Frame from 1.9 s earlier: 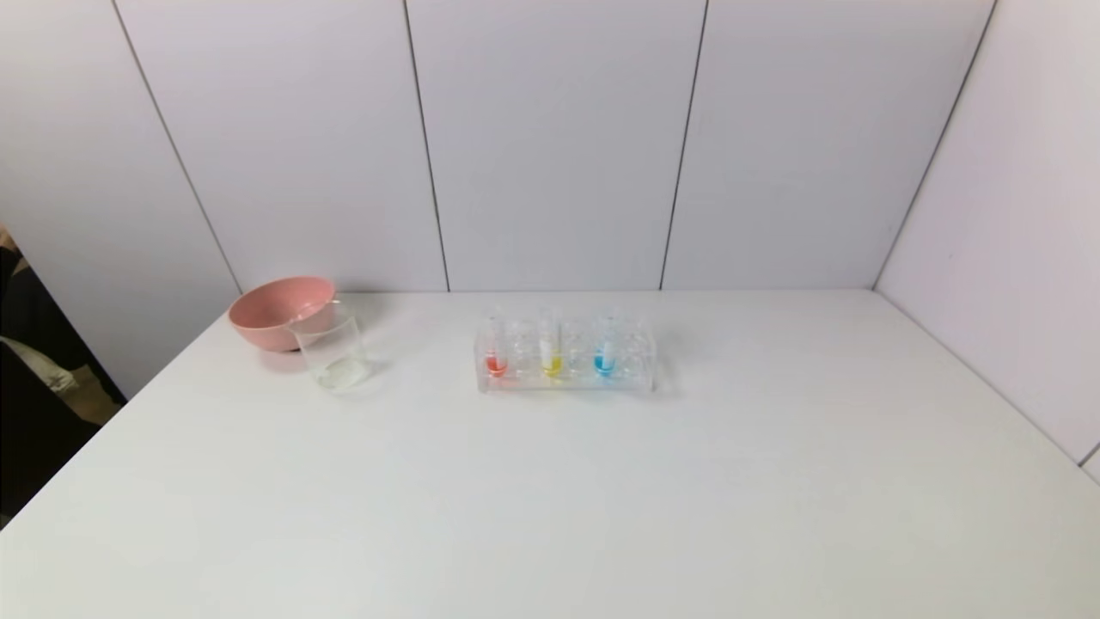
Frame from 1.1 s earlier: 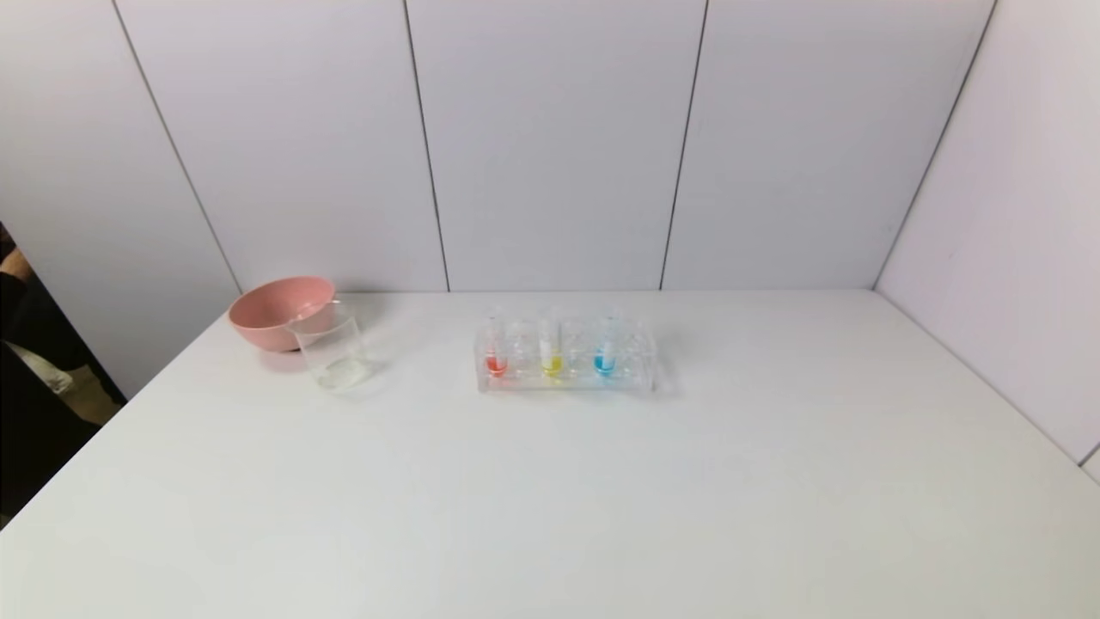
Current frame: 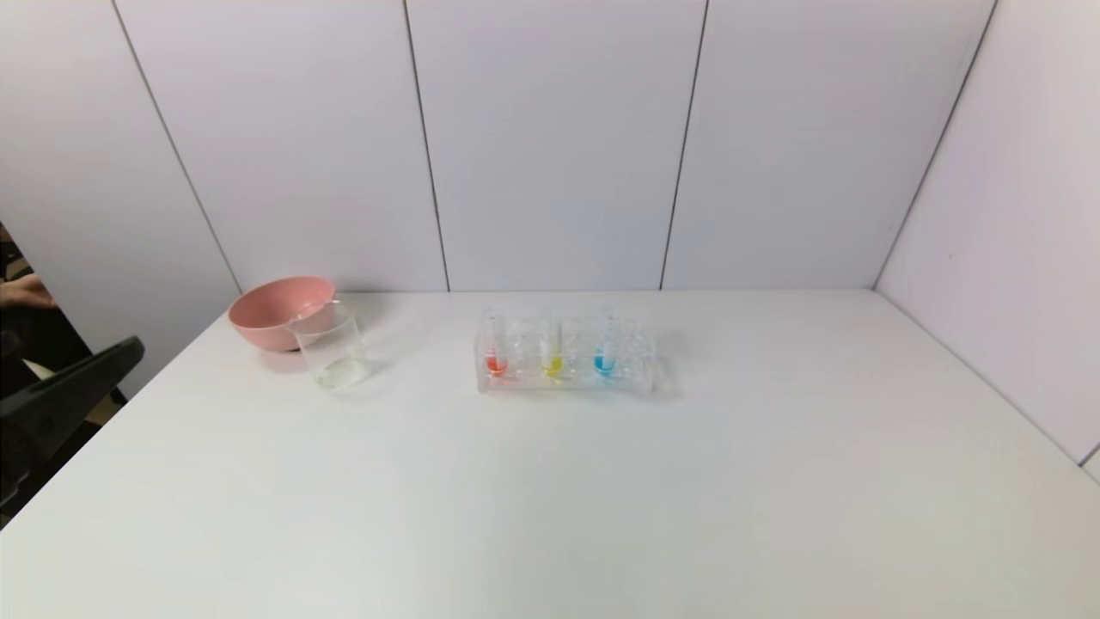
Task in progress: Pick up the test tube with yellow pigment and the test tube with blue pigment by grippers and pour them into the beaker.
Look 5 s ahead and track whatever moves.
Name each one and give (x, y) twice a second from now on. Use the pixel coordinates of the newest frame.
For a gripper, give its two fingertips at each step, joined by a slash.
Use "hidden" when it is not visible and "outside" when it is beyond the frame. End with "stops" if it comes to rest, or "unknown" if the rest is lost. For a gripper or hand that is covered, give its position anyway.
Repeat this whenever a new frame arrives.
robot's left gripper: (15, 361)/(127, 366) (142, 260)/(250, 249) (304, 261)/(394, 256) (404, 282)/(492, 284) (469, 322)/(558, 327) (501, 349)/(584, 357) (508, 339)/(584, 343) (509, 324)/(580, 327) (508, 321)/(577, 323) (502, 316)/(569, 317) (502, 315)/(559, 315)

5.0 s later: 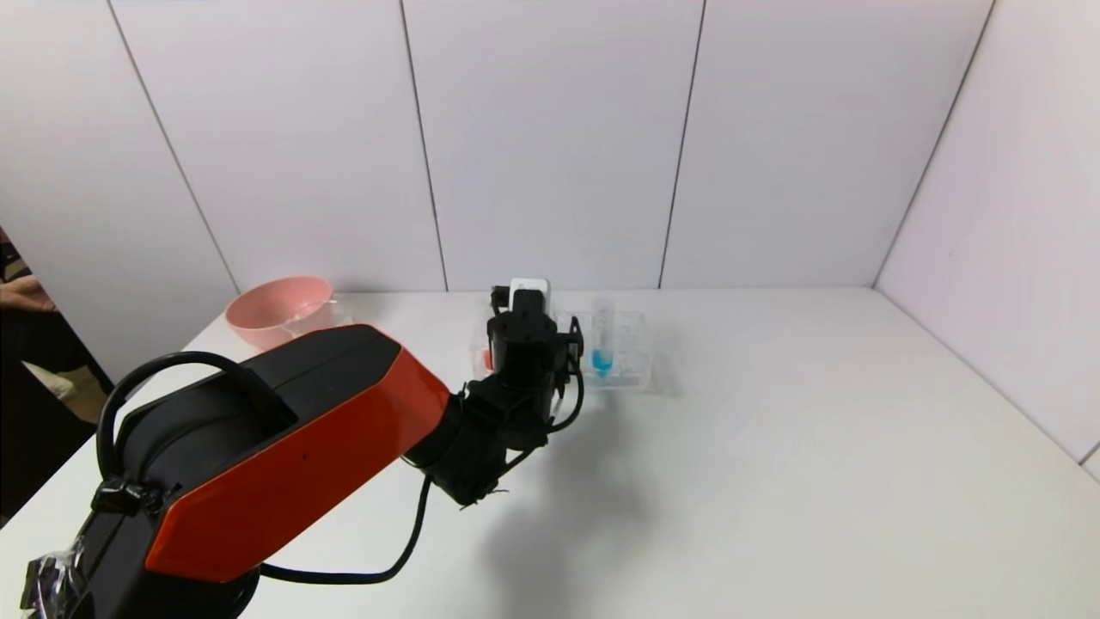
test tube with yellow pigment: hidden hidden hidden hidden hidden hidden (495, 241) (358, 213) (226, 217) (177, 235) (174, 242)
robot's left gripper: (502, 315)/(559, 315) (523, 316)/(540, 316) (522, 312)/(538, 312) (520, 296)/(538, 296) (522, 278)/(540, 278) (518, 258)/(537, 258) (485, 222)/(505, 223) (364, 194)/(385, 193) (230, 195)/(251, 193) (171, 217)/(191, 217) (174, 225)/(194, 225)

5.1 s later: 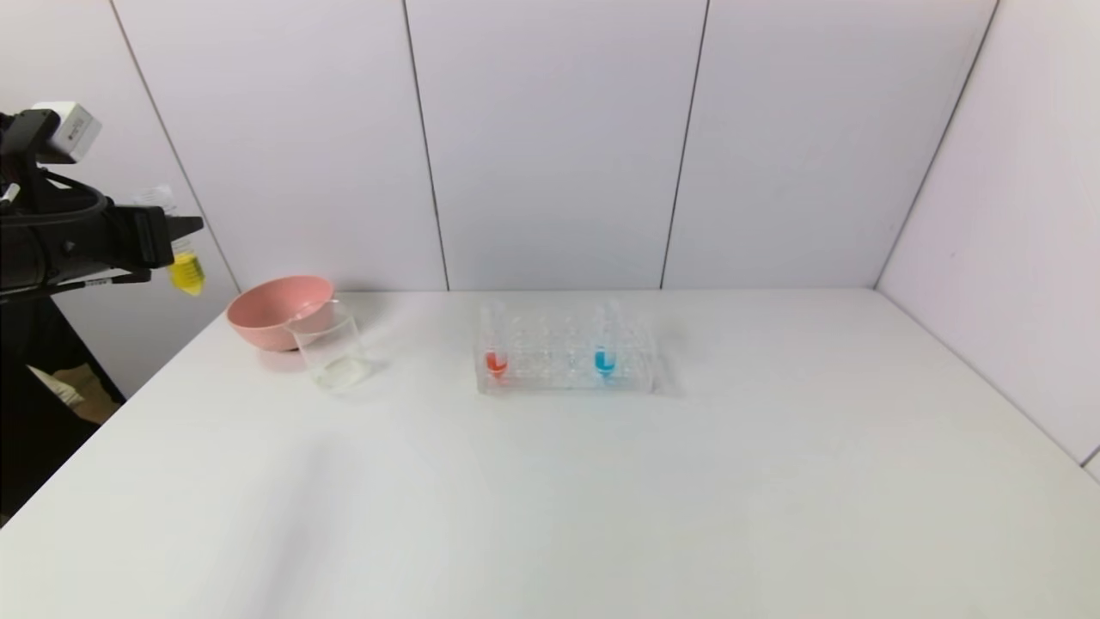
test tube with yellow pigment: (174, 242) (176, 245) (183, 252) (197, 246) (193, 246) (203, 241) (213, 242) (223, 257) (228, 262) stops
robot's left gripper: (173, 224)/(193, 225) (175, 227)/(195, 228) (180, 235)/(199, 236) (199, 227)/(217, 230) (200, 223)/(215, 230) (218, 226)/(229, 238) (230, 229)/(238, 243) (245, 245)/(249, 261) (245, 257)/(245, 274) stops

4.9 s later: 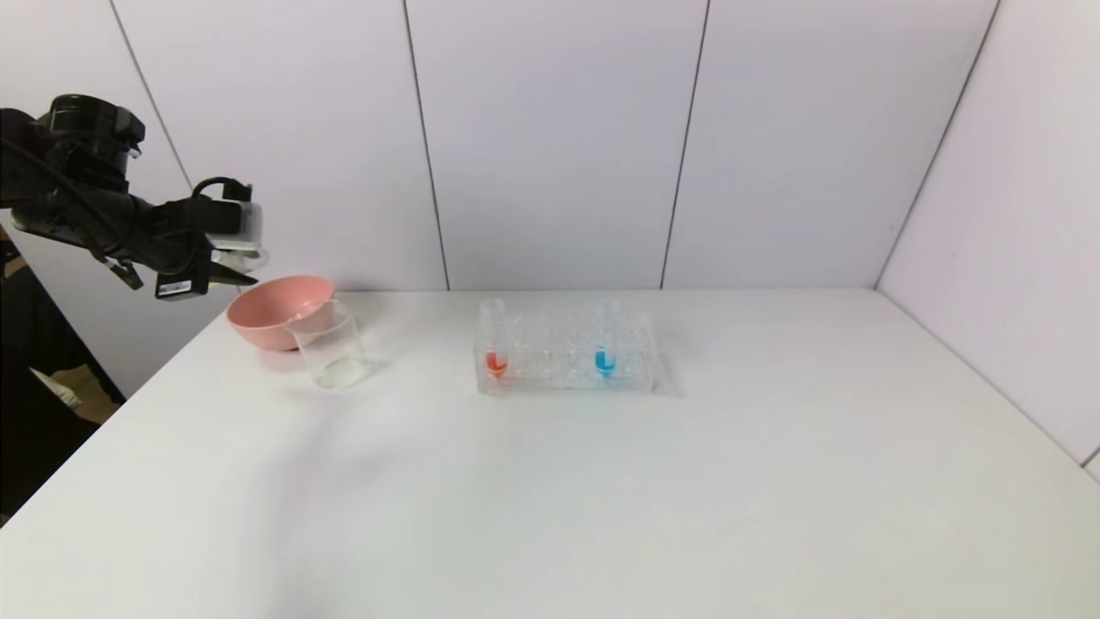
test tube with yellow pigment: (229, 263) (235, 267) (232, 277) (234, 277) (237, 277) (234, 279) (230, 282) (225, 285) (231, 293) (239, 297) (246, 298)
robot's left gripper: (252, 258)/(251, 276) (255, 263)/(253, 280) (250, 278)/(248, 295) (247, 279)/(245, 296) (249, 279)/(246, 296) (240, 289)/(237, 306) (237, 287)/(235, 304) (239, 288)/(236, 306) (245, 295)/(243, 312) (249, 298)/(247, 315) (256, 297)/(254, 314)

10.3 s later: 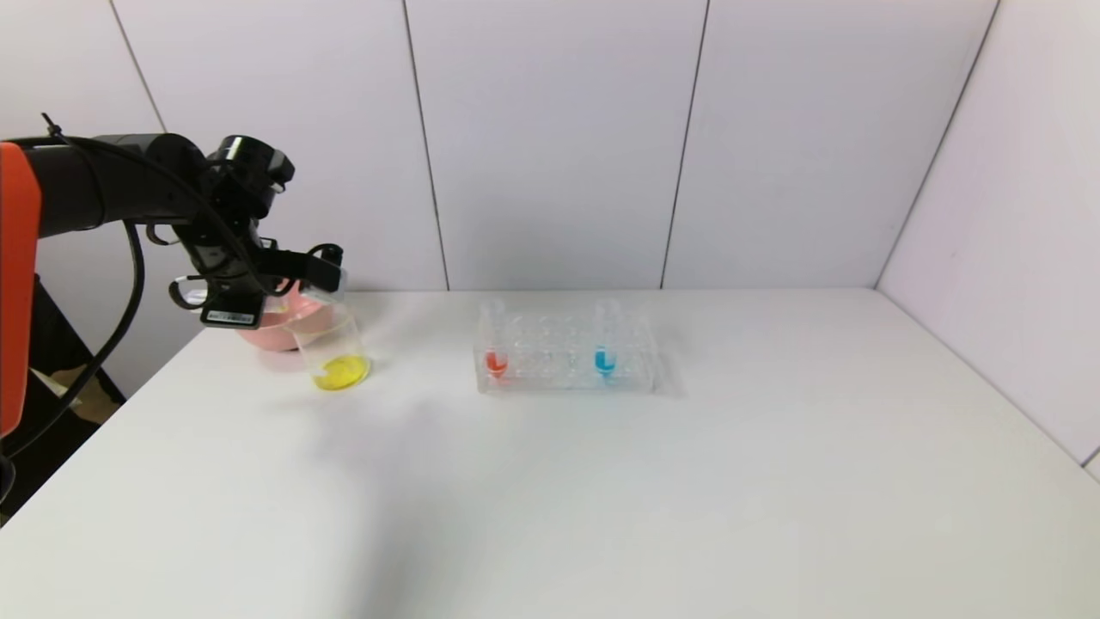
test tube with yellow pigment: (253, 303) (248, 289) (244, 275) (252, 269) (261, 263) (266, 268) (288, 289) (298, 296) stops
robot's left gripper: (258, 297)/(255, 314) (268, 295)/(266, 312) (265, 271)/(270, 285) (249, 203)/(262, 210) (256, 205)/(269, 207) (269, 252)/(281, 254) (266, 264)/(283, 265) (239, 246)/(289, 250) (179, 186)/(248, 195) (91, 216)/(185, 219) outside/(105, 236)

